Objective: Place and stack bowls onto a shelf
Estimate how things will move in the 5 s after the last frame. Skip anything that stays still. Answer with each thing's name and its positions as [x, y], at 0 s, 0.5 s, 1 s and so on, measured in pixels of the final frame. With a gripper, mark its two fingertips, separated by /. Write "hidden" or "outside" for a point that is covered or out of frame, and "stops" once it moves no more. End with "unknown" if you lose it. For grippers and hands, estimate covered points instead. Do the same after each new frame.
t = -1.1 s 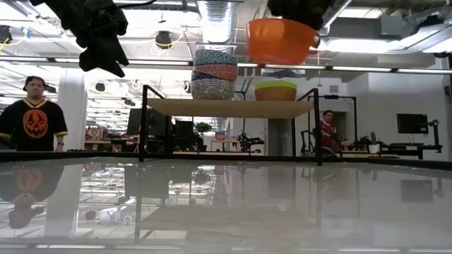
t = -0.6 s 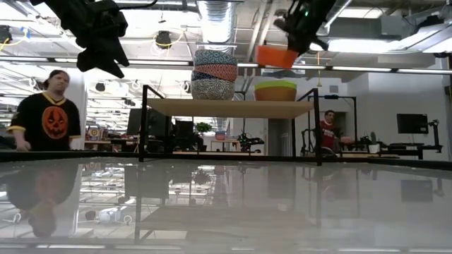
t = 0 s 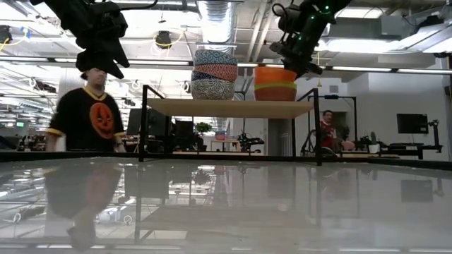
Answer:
orange plastic bowl: [275, 78] [276, 87] stops
robot's left gripper: [123, 77]/[128, 67] [124, 76]/[129, 67] [137, 17]/[138, 0] outside outside [91, 15]/outside [118, 44]/[108, 26] [115, 38]/[103, 18] [110, 44]/[95, 24] [117, 69]/[107, 52] [117, 69]/[107, 53]
robot's right gripper: [282, 87]/[282, 87] [283, 84]/[288, 86] outside outside outside outside outside outside [379, 2]/[368, 12] [369, 53]/[360, 61] [369, 56]/[360, 65]

